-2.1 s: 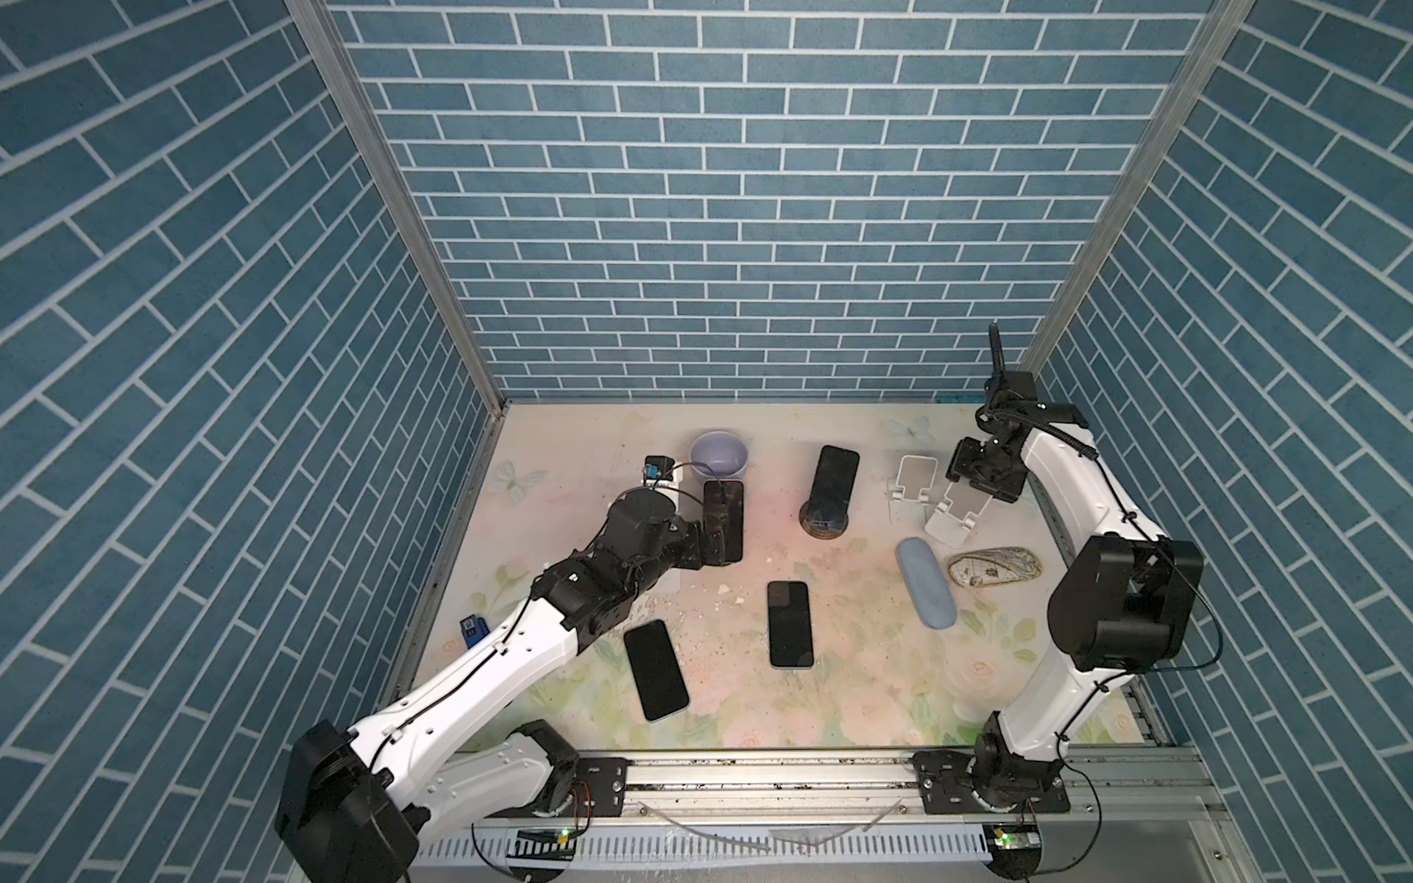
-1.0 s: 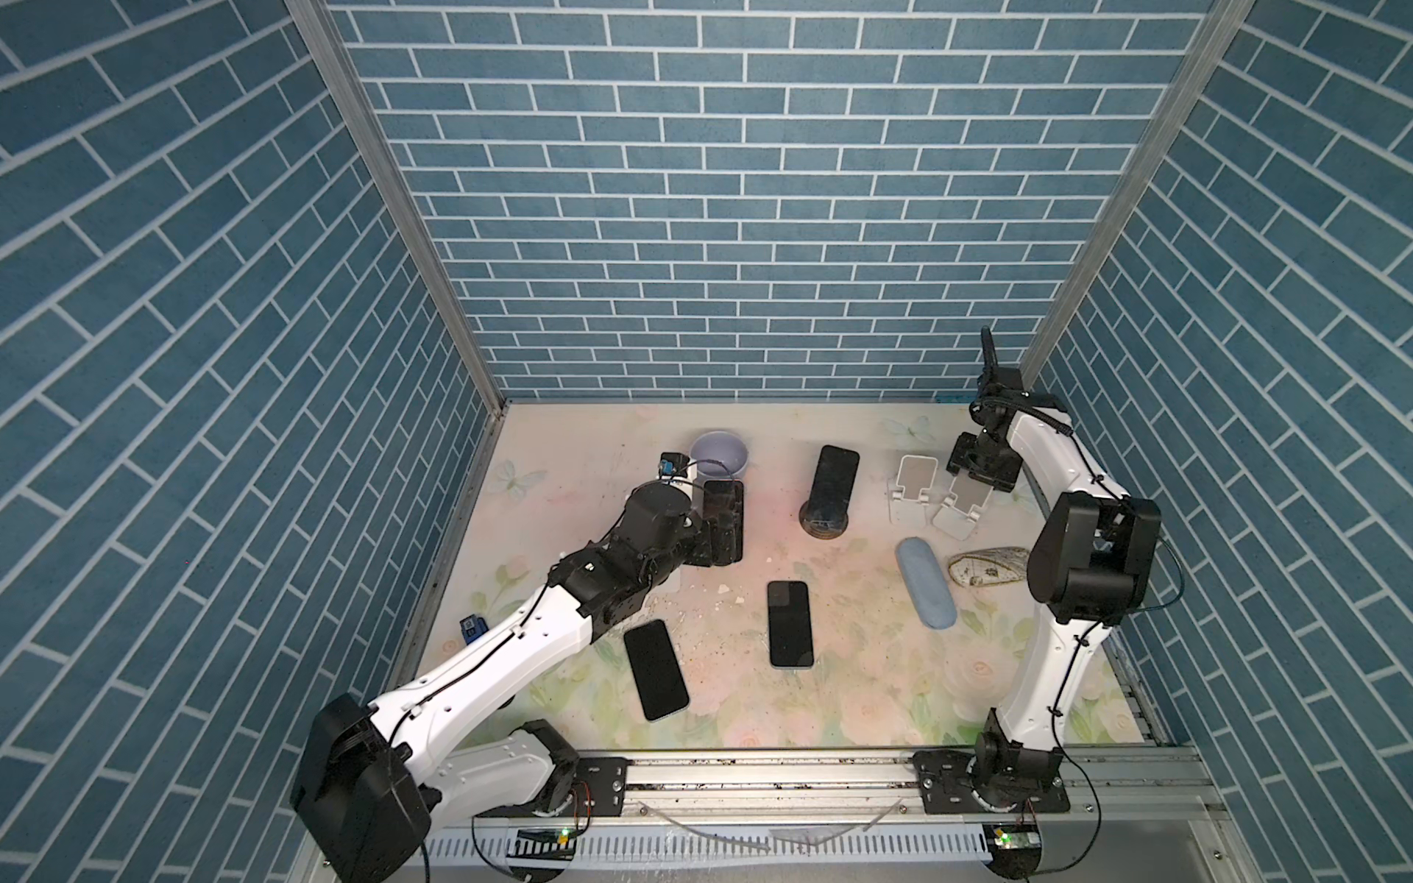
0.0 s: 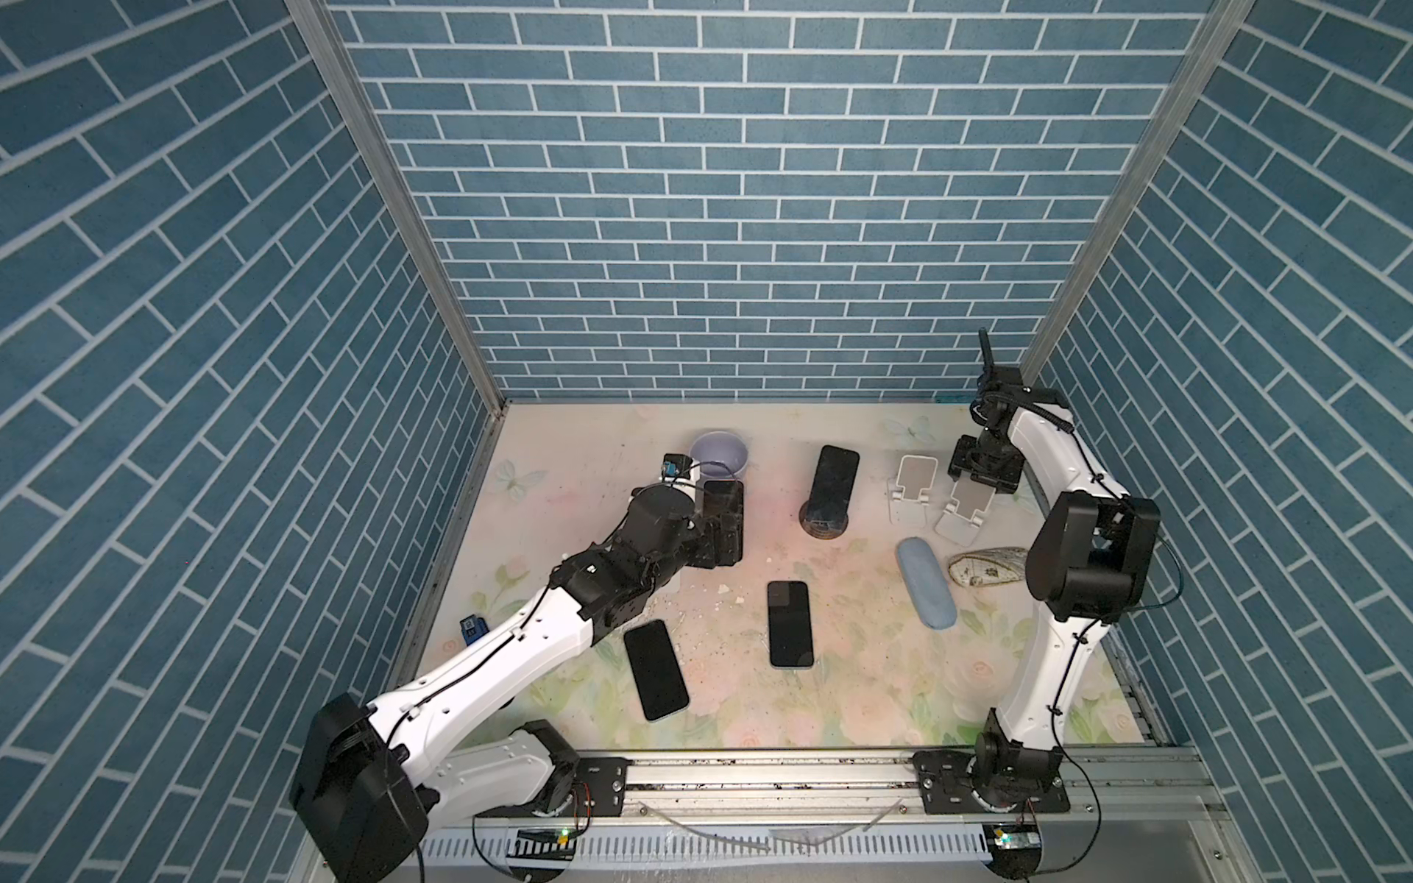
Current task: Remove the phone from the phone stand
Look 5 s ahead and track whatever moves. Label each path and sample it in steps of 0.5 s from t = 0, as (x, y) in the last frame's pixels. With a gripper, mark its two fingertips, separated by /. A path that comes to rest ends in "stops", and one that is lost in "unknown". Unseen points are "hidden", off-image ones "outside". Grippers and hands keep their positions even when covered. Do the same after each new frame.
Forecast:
robot's left gripper: (684, 513)/(741, 520) (681, 513)/(738, 522) (677, 509)/(735, 520) (675, 509)/(733, 519) (675, 509)/(733, 519) (675, 512)/(733, 521) (671, 522)/(729, 531) (664, 527)/(722, 537) stops
robot's right gripper: (957, 479)/(990, 489) (948, 488)/(982, 499) (948, 497)/(980, 510) (944, 480)/(991, 501) (939, 465)/(988, 486) (892, 467)/(942, 483) (837, 474)/(888, 488) (817, 466)/(865, 478) (805, 473)/(849, 483) stops

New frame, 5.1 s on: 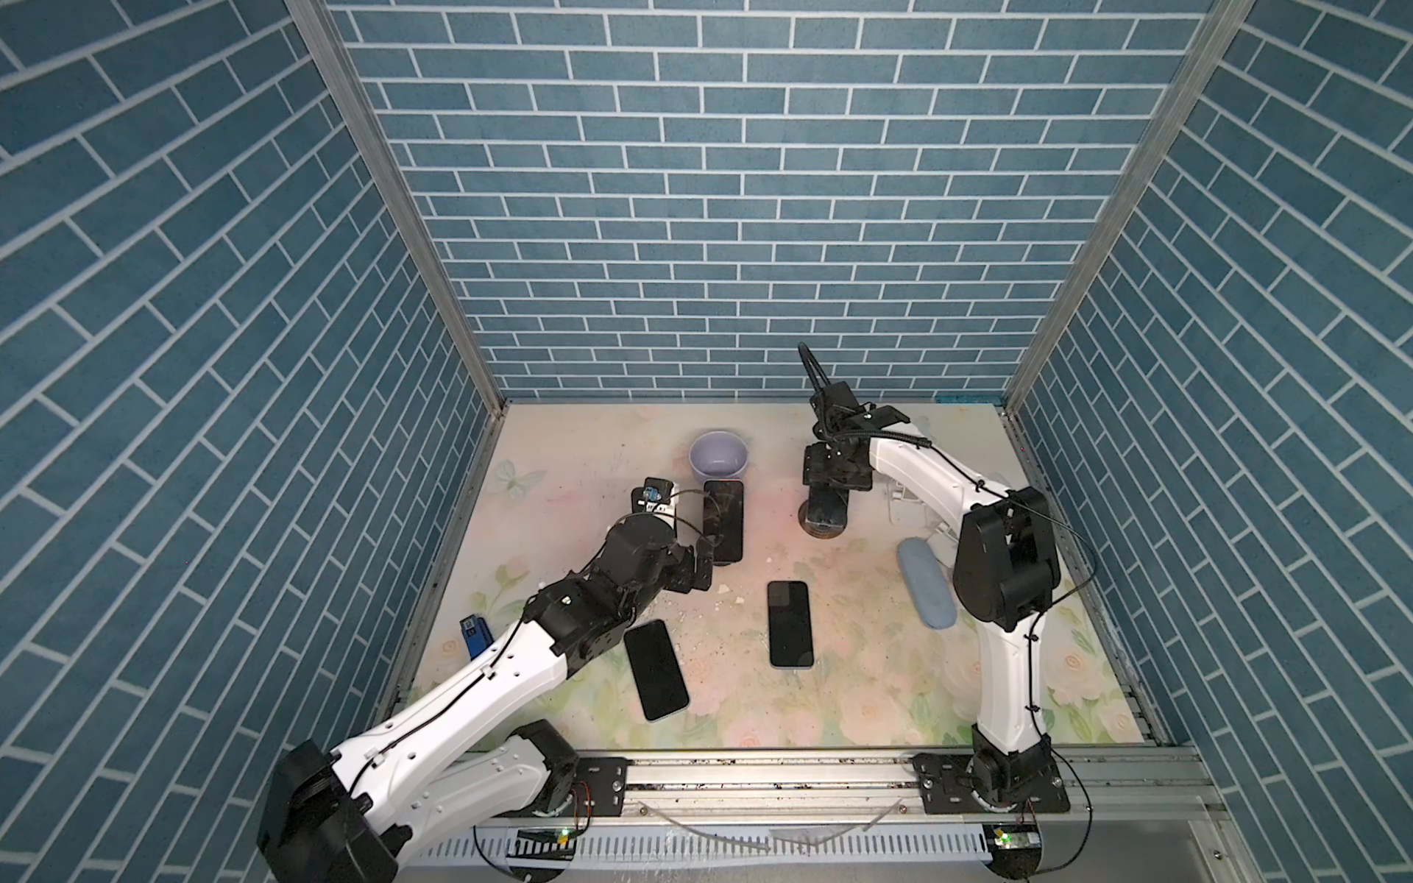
black phone: (830, 479) (837, 481) (851, 519) (850, 570) (840, 599) (837, 619) stops
robot's right gripper: (808, 478)/(844, 481) (811, 455)/(848, 458) (828, 512)/(866, 513) (825, 578)/(863, 576) (814, 604)/(852, 602) (813, 615)/(851, 613) stops

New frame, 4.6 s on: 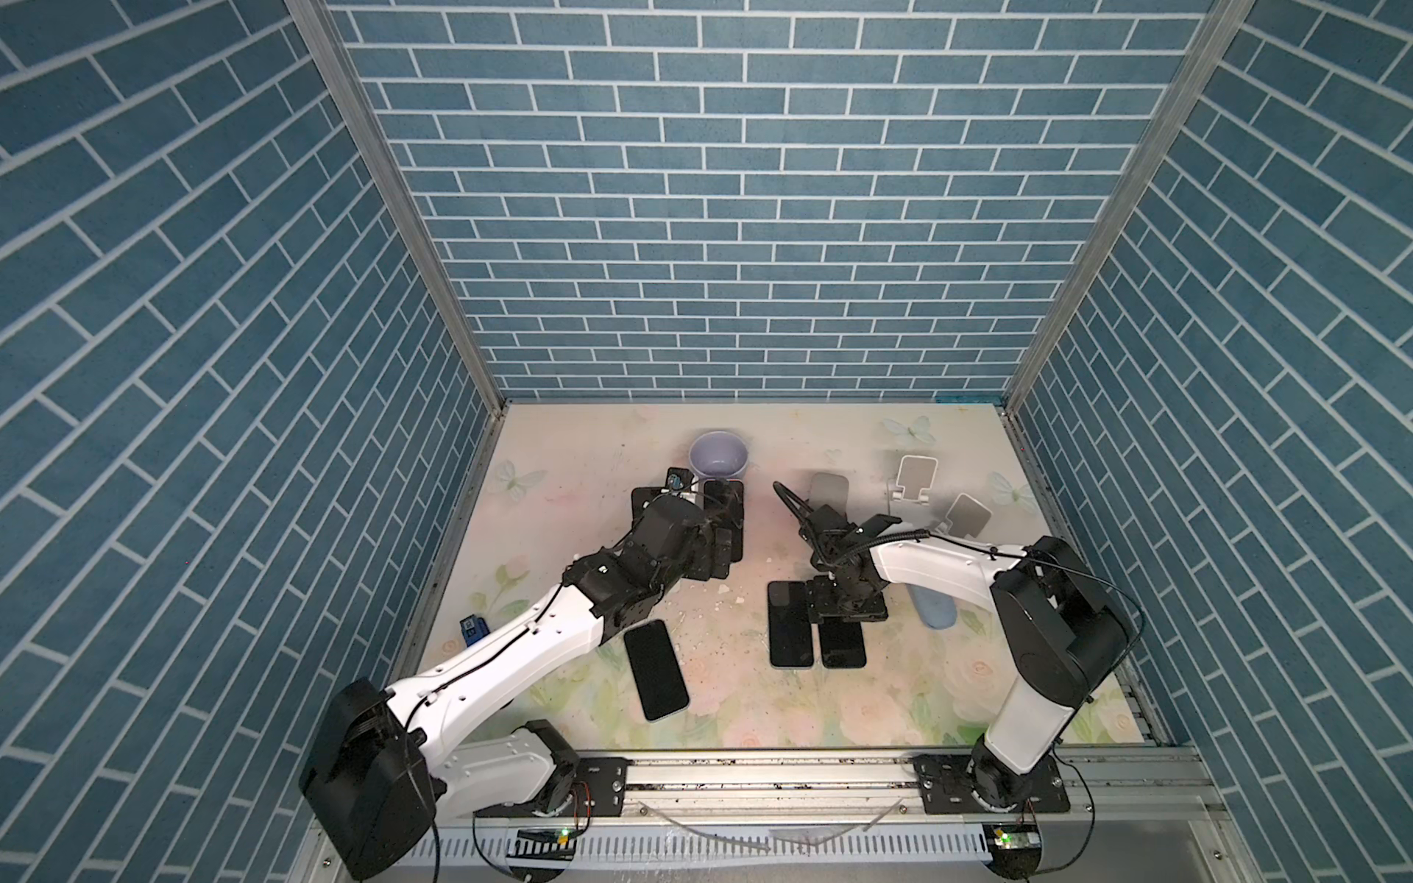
robot's left gripper: (670, 528)/(728, 536) (667, 530)/(725, 537) (664, 531)/(723, 538) (680, 521)/(740, 528) (696, 530)/(754, 540) (700, 525)/(756, 534) (700, 515)/(753, 522) (697, 516)/(747, 522) (706, 512)/(745, 516) (707, 512)/(747, 516) (725, 508)/(766, 515)
robot's right gripper: (816, 620)/(858, 620) (816, 618)/(860, 617) (815, 578)/(864, 574) (838, 522)/(889, 522) (849, 505)/(900, 507) stops

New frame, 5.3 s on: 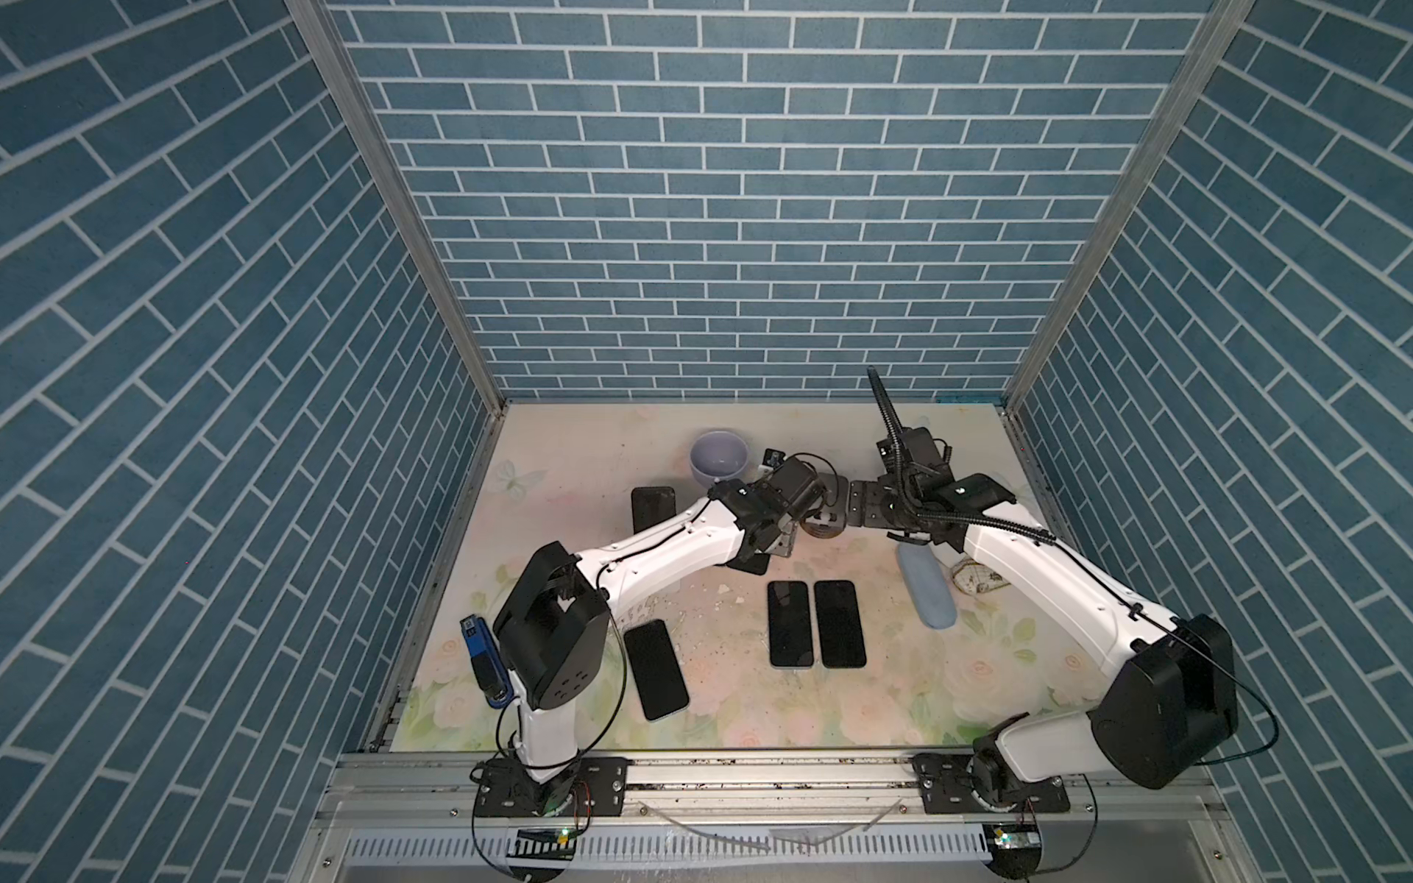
black phone: (755, 534) (748, 555) (741, 584) (736, 609) (737, 622) stops
robot's left gripper: (735, 519)/(776, 529) (731, 536)/(775, 545) (718, 575)/(761, 578) (715, 602)/(759, 601) (715, 619)/(757, 620) (720, 624)/(762, 625) (724, 626)/(765, 627) (726, 625)/(768, 626) (723, 625)/(768, 626) (721, 624)/(767, 626) (712, 612)/(758, 617)

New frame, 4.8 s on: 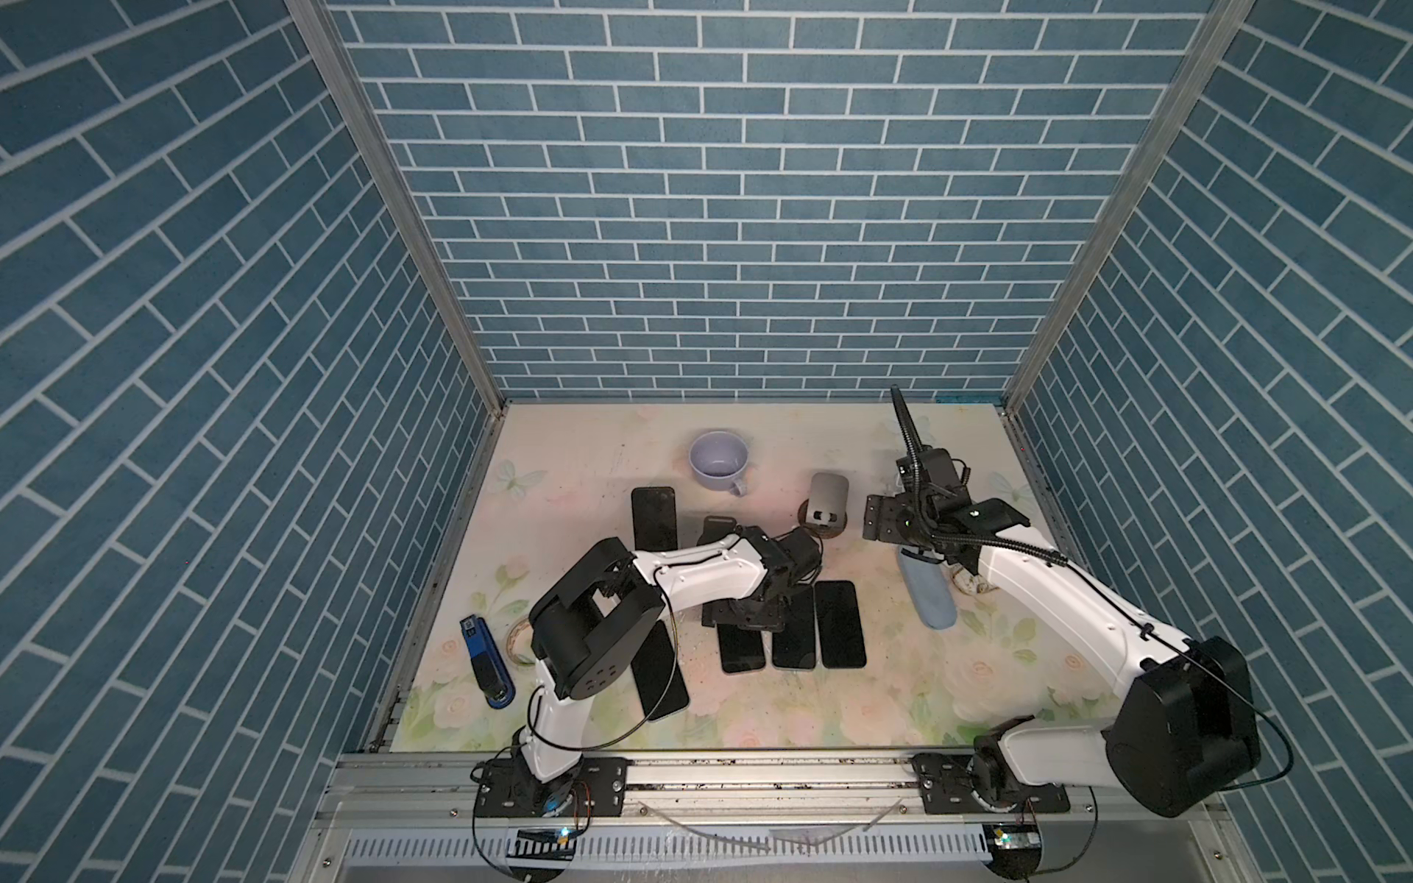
robot's left gripper: (713, 618)/(760, 621) (713, 596)/(761, 600) (699, 577)/(749, 578) (669, 576)/(722, 572) (631, 575)/(687, 564) (620, 557)/(677, 553) (628, 535)/(682, 529) (635, 529)/(682, 523) (637, 528)/(678, 523) (627, 518)/(669, 511) (606, 543)/(650, 533)

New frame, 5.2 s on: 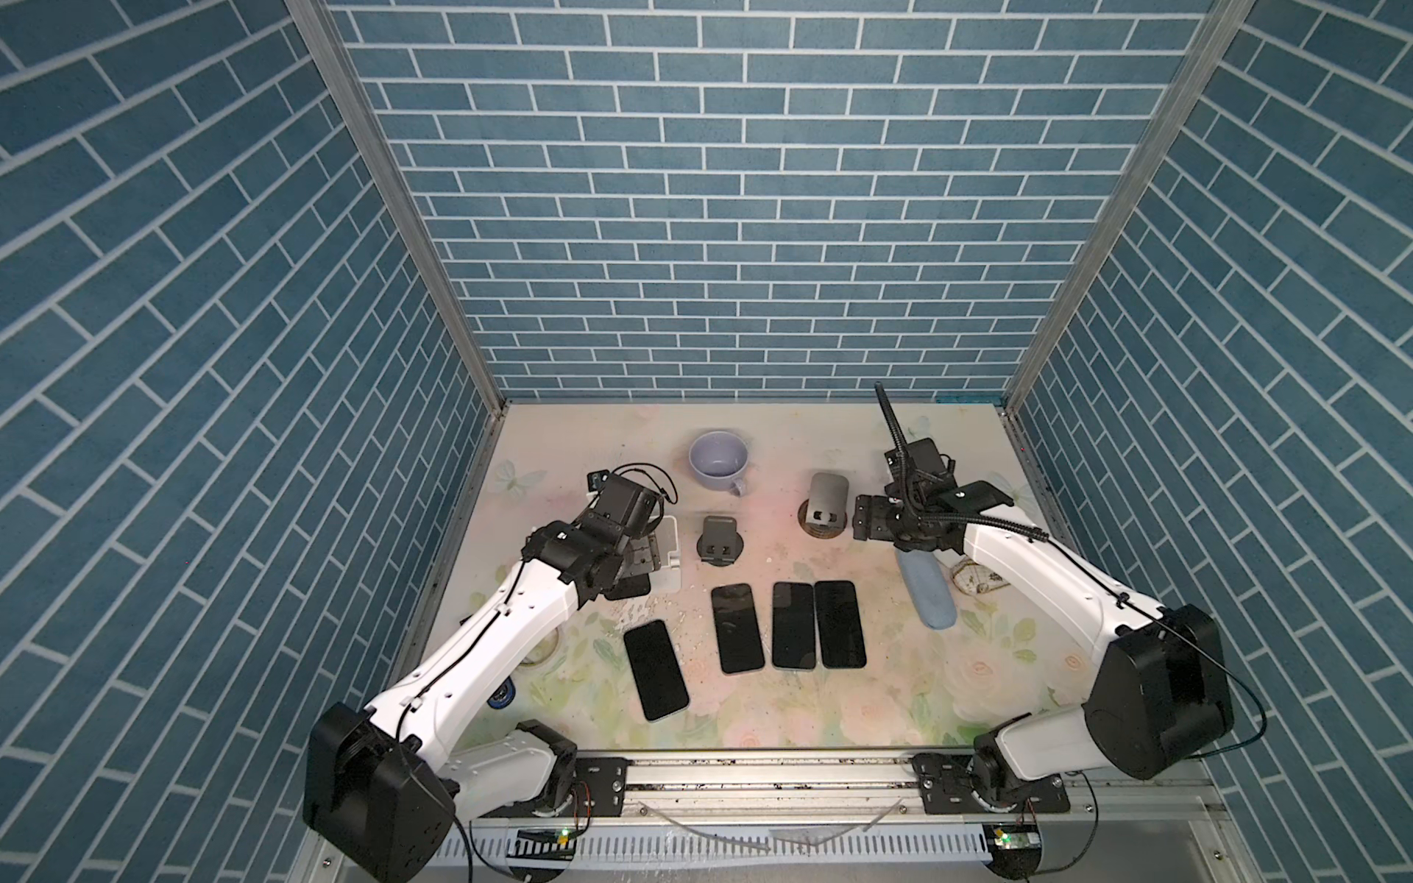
black phone: (625, 556) (616, 581) (605, 603) (599, 599) (594, 596) (598, 576) stops
robot's left gripper: (599, 556)/(645, 546) (592, 582)/(637, 570) (584, 603)/(628, 592) (574, 617)/(617, 605) (572, 598)/(614, 589) (578, 577)/(618, 572) stops

